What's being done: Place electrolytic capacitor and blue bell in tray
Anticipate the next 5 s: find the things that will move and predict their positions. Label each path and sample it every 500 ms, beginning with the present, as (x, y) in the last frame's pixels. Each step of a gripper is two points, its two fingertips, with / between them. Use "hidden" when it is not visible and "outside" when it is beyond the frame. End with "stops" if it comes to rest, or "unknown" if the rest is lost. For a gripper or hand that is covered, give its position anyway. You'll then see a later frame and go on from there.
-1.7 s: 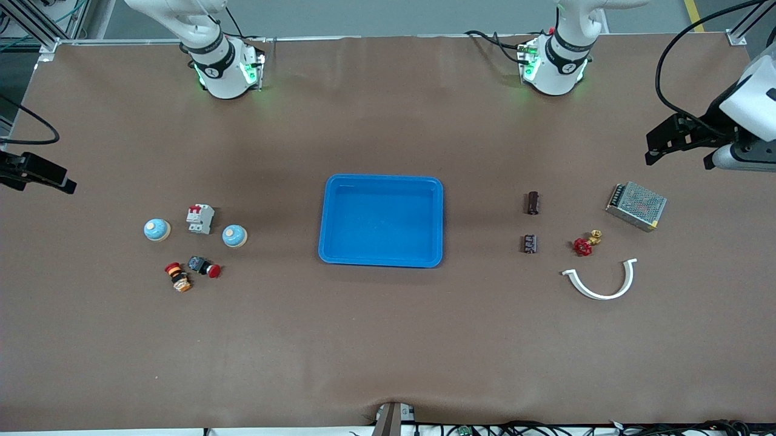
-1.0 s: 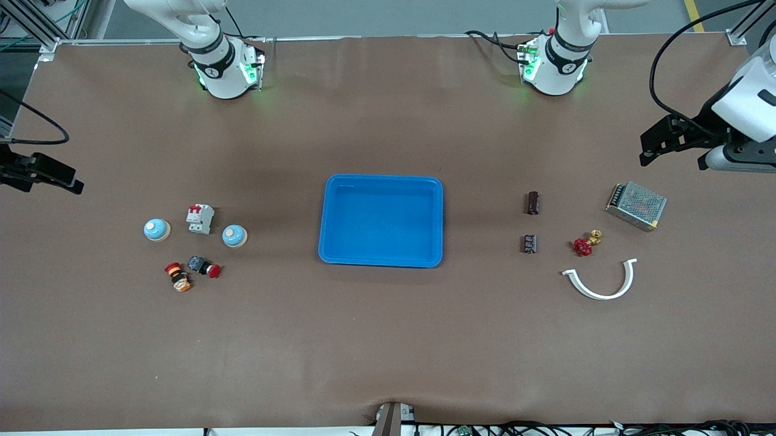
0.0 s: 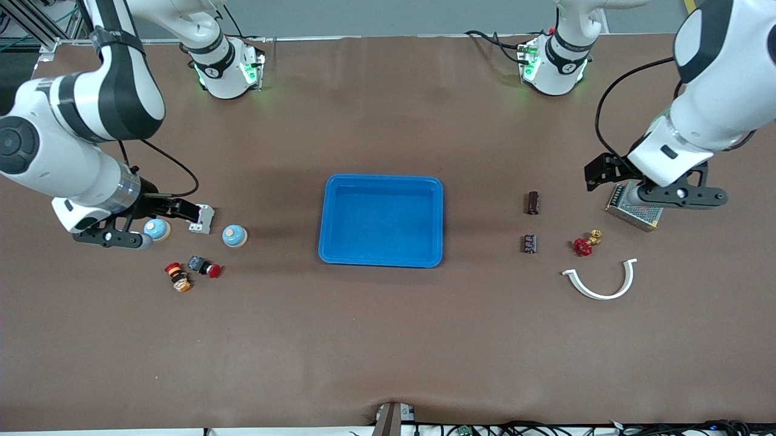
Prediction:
robot's left gripper: (590, 187)/(637, 189) (567, 187)/(610, 189) (548, 177)/(587, 180) (540, 174)/(576, 177) (534, 178)/(567, 181) (525, 189)/(557, 192) (522, 191)/(553, 195) (523, 196)/(554, 201) stops
robot's right gripper: (157, 215)/(196, 219) (174, 222)/(209, 225) (187, 225)/(221, 229) (197, 231)/(229, 234) (204, 231)/(235, 235) (213, 237)/(243, 240) (216, 236)/(246, 239) (217, 235)/(247, 238) (220, 236)/(245, 238) (223, 237)/(243, 239) (233, 231)/(255, 234)

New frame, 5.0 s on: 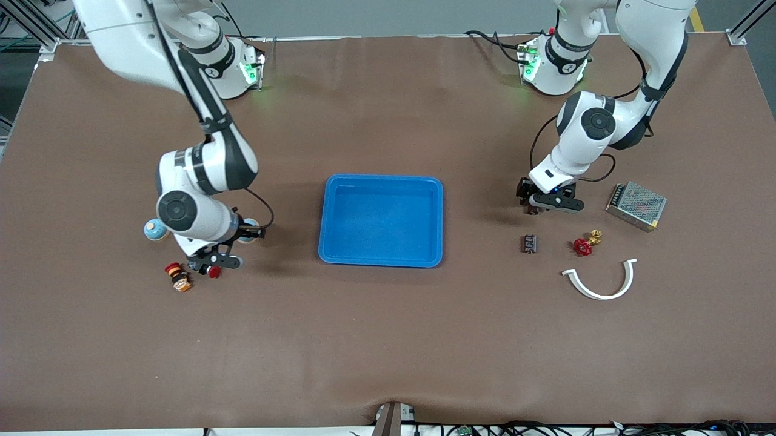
blue bell: (247, 230) (283, 222) (318, 215) (348, 208) stops
dark brown electrolytic capacitor: (532, 202) (533, 204) (534, 205) (530, 205) (499, 197) (469, 187) (444, 189) (425, 189) (421, 194) (421, 200) (420, 202)
robot's left gripper: (525, 198)/(550, 203) (531, 201)/(541, 203) (535, 206)/(545, 206) (533, 208)/(540, 203) (501, 200)/(504, 192) (471, 189)/(473, 180) (447, 193)/(448, 184) (428, 191)/(428, 182) (424, 194)/(424, 185) (425, 203)/(425, 194) (426, 205)/(425, 196)
robot's right gripper: (237, 230)/(259, 234) (310, 207)/(331, 213) (337, 197)/(358, 203) (338, 205)/(358, 211) (338, 205)/(360, 212) (310, 194)/(343, 201) (190, 187)/(228, 183) (119, 216)/(155, 207) (126, 238)/(160, 227) (121, 237)/(154, 226) (137, 233)/(167, 222)

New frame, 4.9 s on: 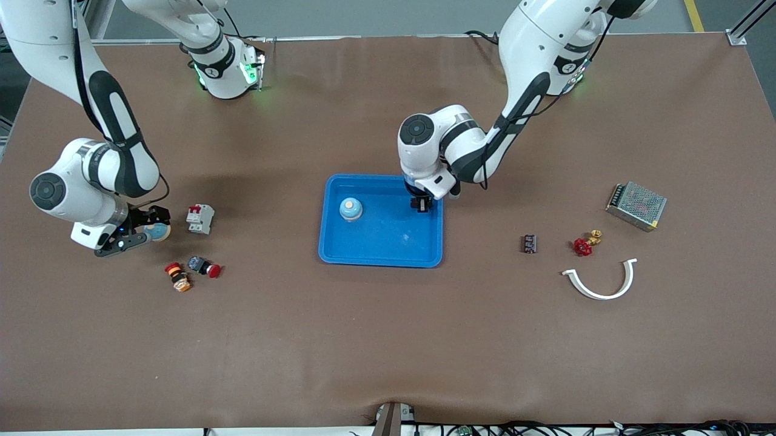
blue bell: (156, 230) (156, 230) (156, 230) (155, 231) (149, 235) (180, 235) (228, 232) (288, 227) (331, 230) (340, 233) (344, 236)
robot's left gripper: (426, 204)/(425, 195) (419, 205)/(419, 197) (418, 205)/(418, 196) (421, 211)/(421, 193) (421, 212)/(423, 183) (438, 223)/(446, 192) (466, 232)/(485, 204) (481, 249)/(506, 227) (490, 261)/(520, 249) (500, 263)/(533, 261) (510, 252)/(542, 255)
robot's right gripper: (135, 233)/(166, 222) (140, 231)/(169, 220) (145, 231)/(168, 222) (146, 231)/(167, 223) (137, 235)/(158, 227) (142, 236)/(166, 231) (225, 223)/(251, 225) (278, 219)/(303, 224) (318, 220)/(342, 226) (328, 227)/(350, 232) (332, 230)/(354, 235)

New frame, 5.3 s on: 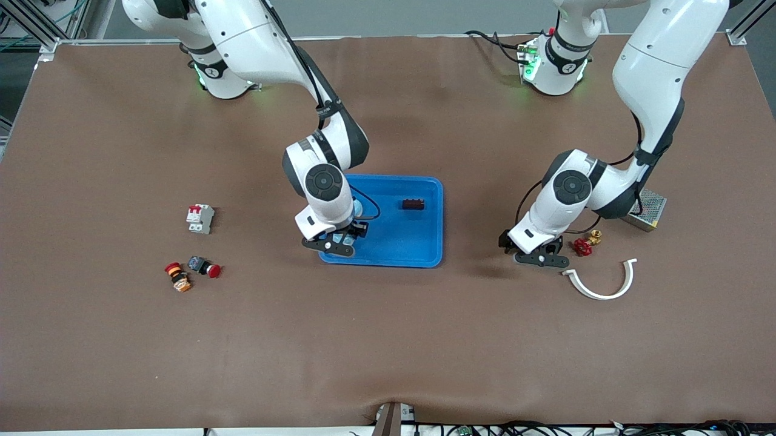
black electrolytic capacitor: hidden hidden hidden hidden hidden hidden (464, 234) (441, 226) (425, 230) (415, 234) (411, 236)
robot's left gripper: (510, 247)/(542, 250) (516, 242)/(547, 245) (516, 241)/(548, 243) (525, 239)/(542, 240) (530, 237)/(541, 236) (509, 238)/(517, 231) (479, 239)/(483, 229) (438, 226)/(440, 216) (422, 230)/(423, 219) (415, 232)/(416, 222) (412, 237)/(413, 227)
robot's right gripper: (333, 231)/(355, 235) (336, 231)/(358, 235) (333, 230)/(362, 235) (328, 218)/(360, 223) (309, 194)/(345, 199) (270, 155)/(311, 159) (232, 124)/(276, 129) (182, 99)/(228, 101) (93, 113)/(139, 111) (20, 162)/(70, 167) outside/(19, 166)

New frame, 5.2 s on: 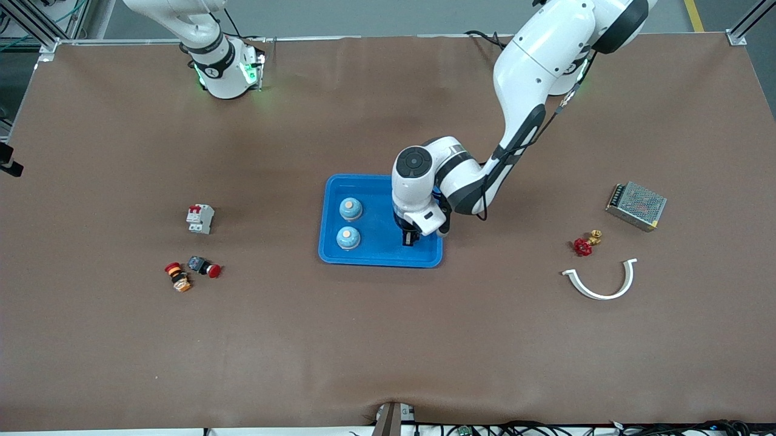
robot's left gripper: (411, 238)/(412, 228) (409, 238)/(410, 228) (410, 239)/(411, 228) (409, 249)/(411, 220) (426, 252)/(433, 221) (464, 262)/(480, 233) (491, 271)/(517, 250) (517, 278)/(550, 264) (582, 255)/(623, 243) (656, 219)/(703, 212) (682, 192)/(734, 186)
robot's right gripper: outside/(19, 172) outside/(39, 186) outside/(43, 180) (2, 181)/(53, 183) (13, 192)/(64, 193) outside/(28, 197) outside/(48, 197) (5, 194)/(55, 194) (5, 191)/(54, 194) (12, 190)/(61, 192) (13, 189)/(62, 191)

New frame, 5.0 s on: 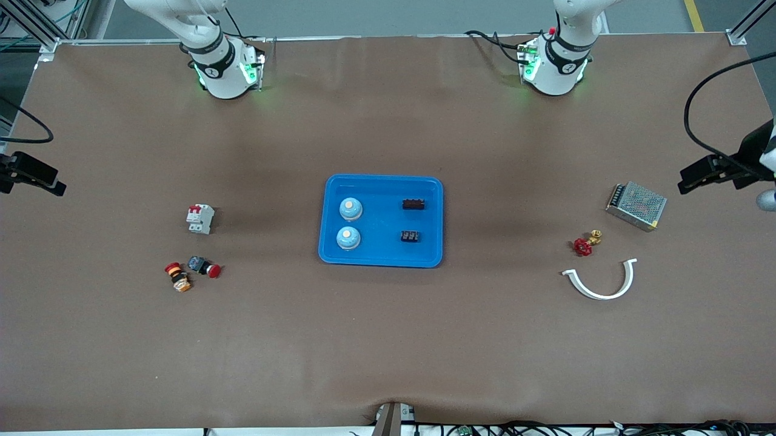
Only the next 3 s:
robot's left gripper: (683, 188)/(735, 183) (695, 158)/(751, 152) (694, 144)/(752, 142) (704, 127)/(762, 126) (690, 142)/(747, 143) (673, 149)/(729, 155) (677, 148)/(733, 154)

